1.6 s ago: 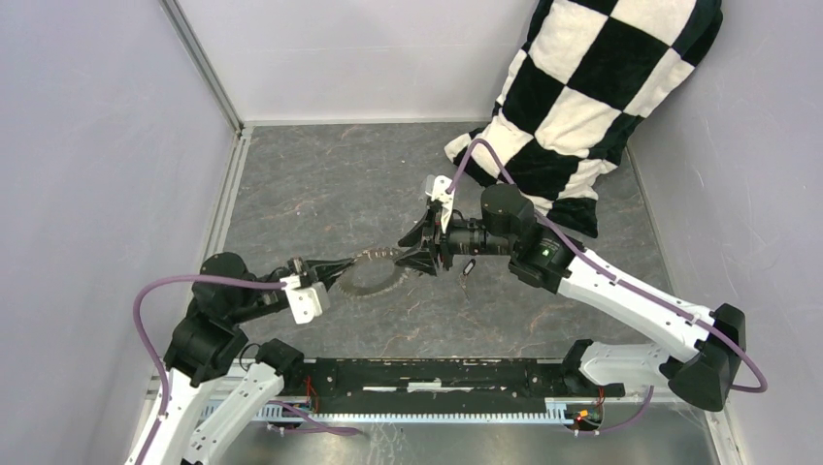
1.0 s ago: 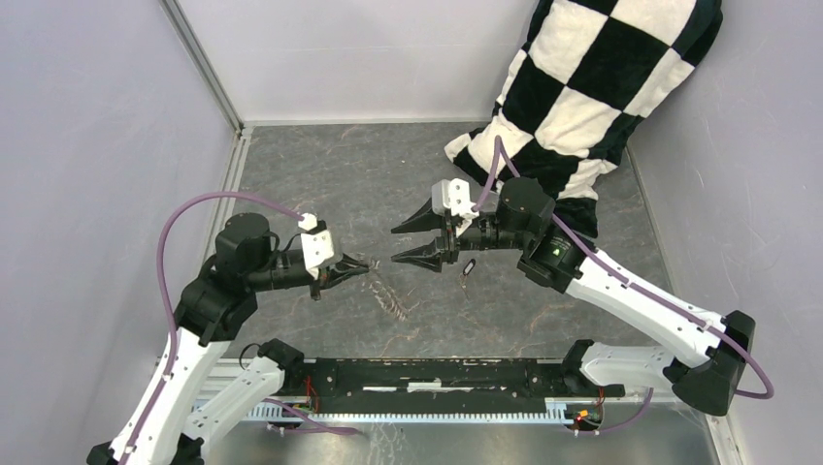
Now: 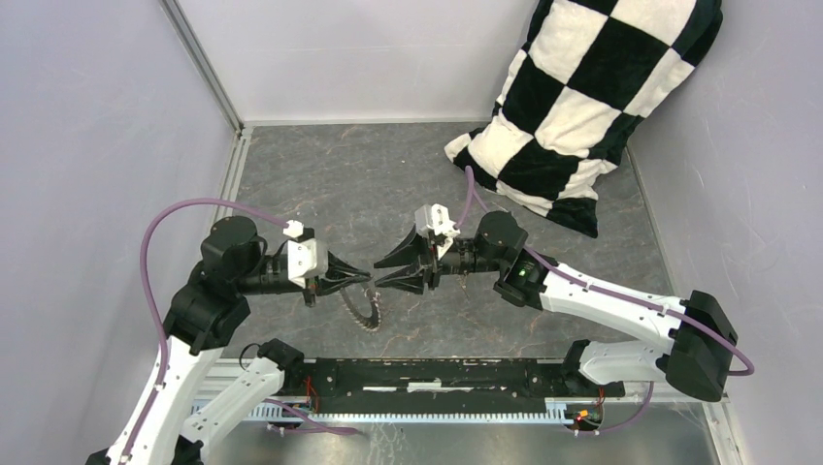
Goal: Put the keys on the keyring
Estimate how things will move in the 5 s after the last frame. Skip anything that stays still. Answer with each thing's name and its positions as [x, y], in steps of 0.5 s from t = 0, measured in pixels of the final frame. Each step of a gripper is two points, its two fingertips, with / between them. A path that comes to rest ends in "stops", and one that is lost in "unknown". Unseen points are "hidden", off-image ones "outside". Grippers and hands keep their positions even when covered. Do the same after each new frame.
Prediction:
large metal keyring: [361, 302] [366, 308] [368, 312] [363, 310] [374, 314] [378, 314] [369, 316] [369, 315] [369, 320] [372, 311] [375, 303]
robot's left gripper: [370, 276]/[370, 276] [372, 286]/[372, 286] stops
robot's right gripper: [375, 281]/[374, 266] [374, 273]/[374, 262] [387, 271]/[389, 248] [388, 299]/[386, 262] [379, 293]/[377, 264] [370, 287]/[369, 262] [359, 277]/[360, 258] [381, 263]/[392, 227] [390, 287]/[398, 241] [383, 294]/[389, 247] [373, 289]/[380, 242]

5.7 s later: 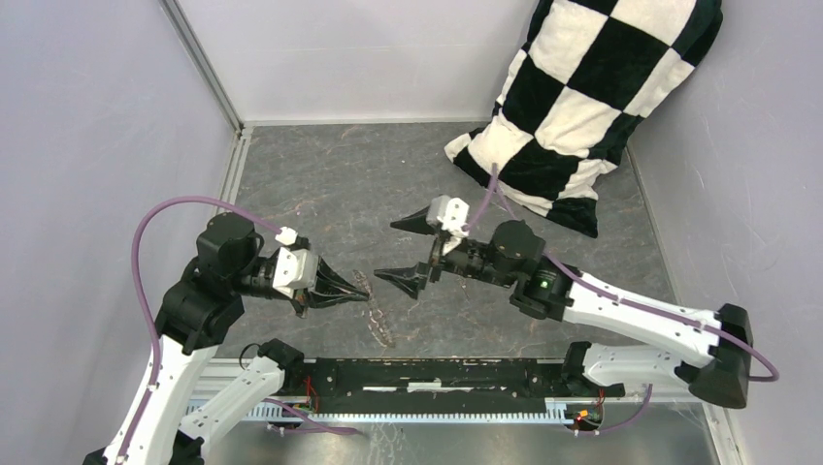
robot's right gripper: [375, 269]/[390, 226] [385, 295]/[388, 260] [375, 300]/[375, 283] [369, 300]/[369, 287] [364, 294]/[364, 294] [377, 293]/[377, 293] [375, 294]/[375, 294] [371, 294]/[371, 294] [368, 294]/[368, 294] [369, 300]/[368, 287] [393, 299]/[393, 279]

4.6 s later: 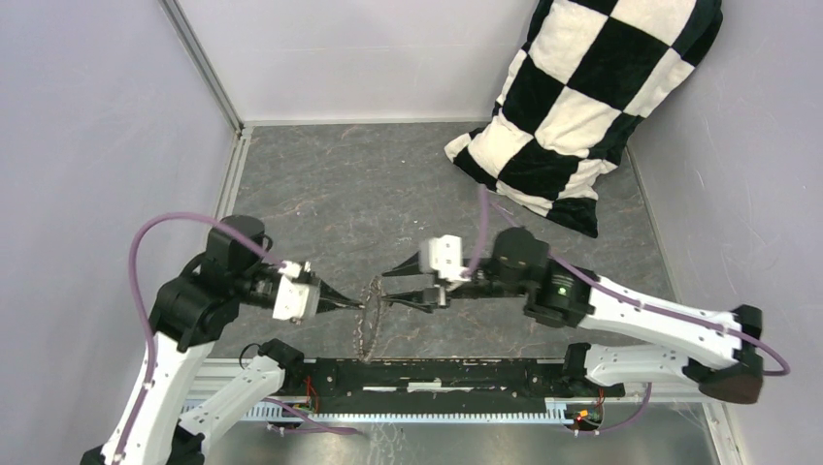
robot's left gripper: [362, 306]/[362, 306] [365, 304]/[365, 304] [370, 295]/[370, 295] [372, 284]/[372, 284] [373, 284]/[373, 284] [373, 286]/[373, 286] [372, 284]/[371, 297] [371, 287]/[371, 287] [373, 288]/[372, 298] stops
robot's right gripper: [381, 296]/[381, 276] [390, 304]/[389, 285] [390, 304]/[389, 288] [383, 296]/[382, 282] [375, 293]/[375, 280] [374, 288]/[374, 288] [373, 284]/[373, 284] [381, 289]/[381, 289] [382, 291]/[382, 291] [378, 291]/[378, 291] [374, 292]/[374, 292]

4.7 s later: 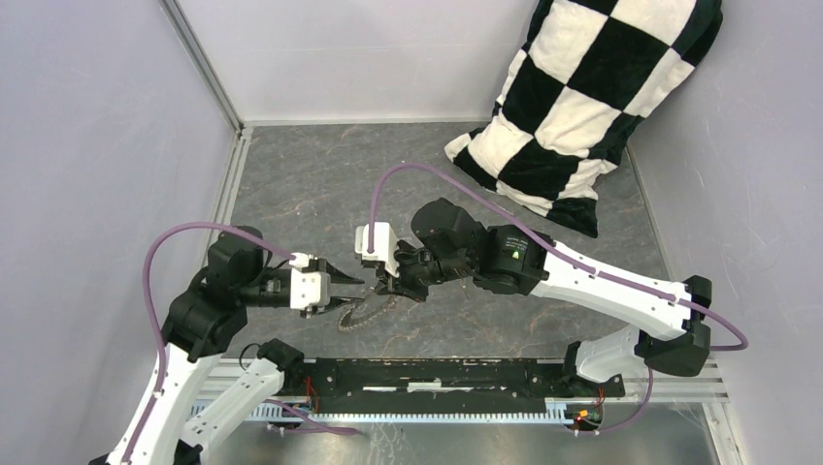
large metal keyring: [369, 308] [368, 306] [373, 312] [374, 312] [378, 309] [374, 306] [376, 304] [378, 302] [379, 298] stops
robot's left gripper: [365, 283]/[365, 297] [368, 285]/[368, 292] [368, 292]/[368, 292] [369, 289]/[369, 289] [371, 286]/[371, 286] [376, 281]/[376, 281] [378, 275]/[378, 275] [377, 275]/[377, 275] [376, 272]/[376, 272] [376, 272]/[376, 272] [377, 280]/[377, 280]
robot's right gripper: [376, 291]/[376, 291] [373, 292]/[373, 292] [369, 293]/[369, 293] [375, 289]/[375, 286] [386, 286]/[389, 269] [392, 294]/[394, 278] [383, 286]/[385, 273] [377, 280]/[377, 273] [374, 277]/[374, 274] [375, 282]/[376, 272] [380, 283]/[380, 279]

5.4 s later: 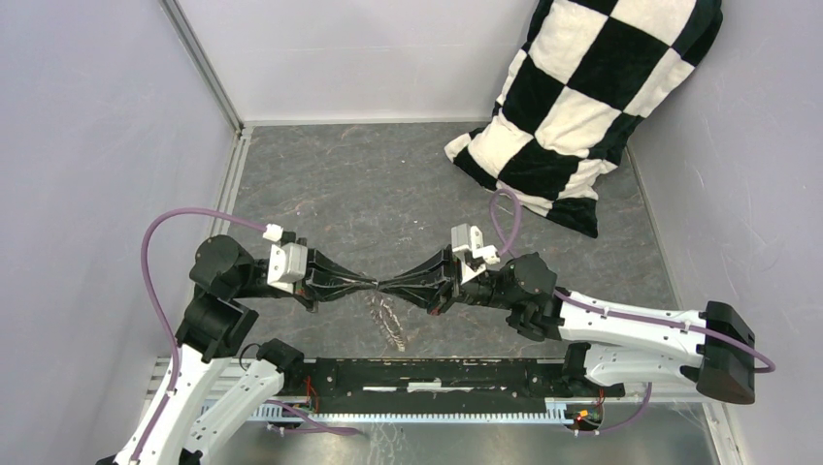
robot's left gripper: [377, 283]/[377, 283] [372, 272]/[372, 286] [371, 292]/[371, 292] [369, 285]/[369, 296] [374, 290]/[373, 297] [370, 284]/[370, 296] [372, 295]/[371, 303] [371, 297]/[370, 303] [372, 297]/[372, 297] [371, 308]/[371, 308] [366, 307]/[366, 307]
robot's right gripper: [378, 284]/[378, 284] [371, 283]/[371, 283] [378, 280]/[378, 280] [381, 284]/[381, 284] [379, 289]/[379, 289] [374, 292]/[374, 292] [373, 294]/[373, 294] [373, 295]/[373, 295] [372, 297]/[372, 297] [401, 293]/[402, 281] [402, 303]/[403, 295]

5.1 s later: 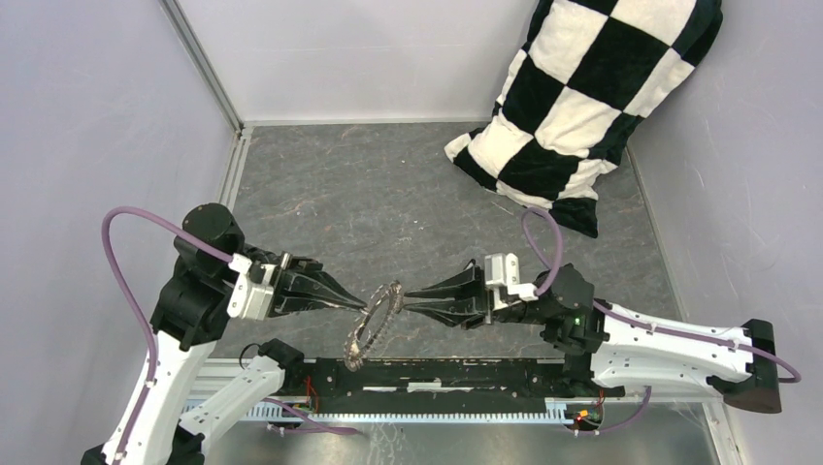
robot's right gripper: [404, 303]/[404, 294] [411, 265]/[428, 233] [458, 275]/[475, 259] [459, 283]/[468, 276] [458, 277]/[462, 274] [457, 269]/[457, 269] [450, 272]/[456, 266] [454, 275]/[460, 270] [455, 271]/[467, 262] [460, 270]/[466, 266] [468, 260]/[476, 249]

